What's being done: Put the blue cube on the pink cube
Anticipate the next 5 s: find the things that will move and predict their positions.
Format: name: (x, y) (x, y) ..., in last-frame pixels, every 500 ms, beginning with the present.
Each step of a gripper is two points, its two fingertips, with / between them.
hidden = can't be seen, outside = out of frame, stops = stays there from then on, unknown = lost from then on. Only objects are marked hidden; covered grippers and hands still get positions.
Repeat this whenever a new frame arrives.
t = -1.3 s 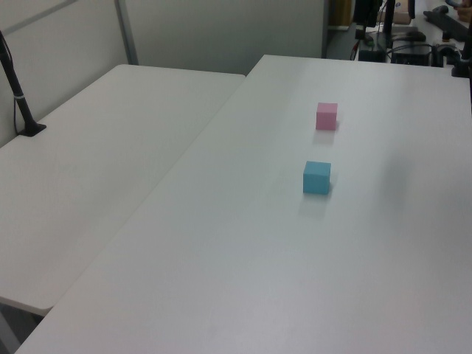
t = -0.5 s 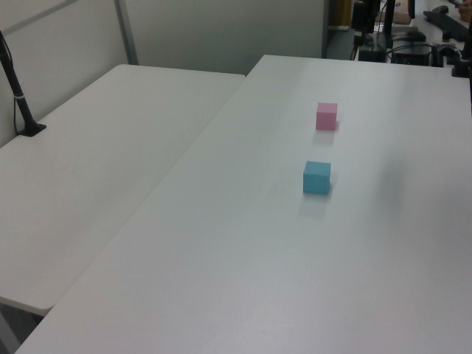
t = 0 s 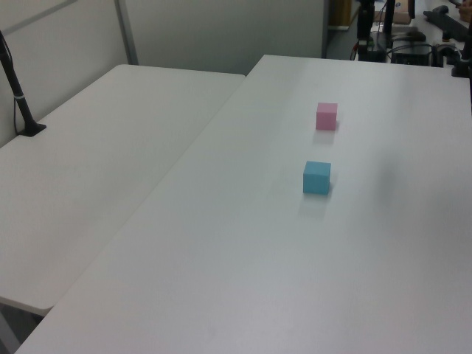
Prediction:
blue cube: (316, 178) (316, 178) (316, 178) (316, 178) (316, 178) (314, 176) (312, 142) (316, 100) (328, 92) (333, 96) (332, 99)
gripper: (365, 41)/(361, 54) (356, 85)/(357, 99) (346, 132)/(343, 149) (335, 147)/(328, 166) (329, 161)/(321, 180) (322, 167)/(314, 183) (311, 144)/(304, 154) (320, 89)/(316, 99) (331, 84)/(329, 94) (337, 89)/(334, 99) (335, 92)/(332, 103)

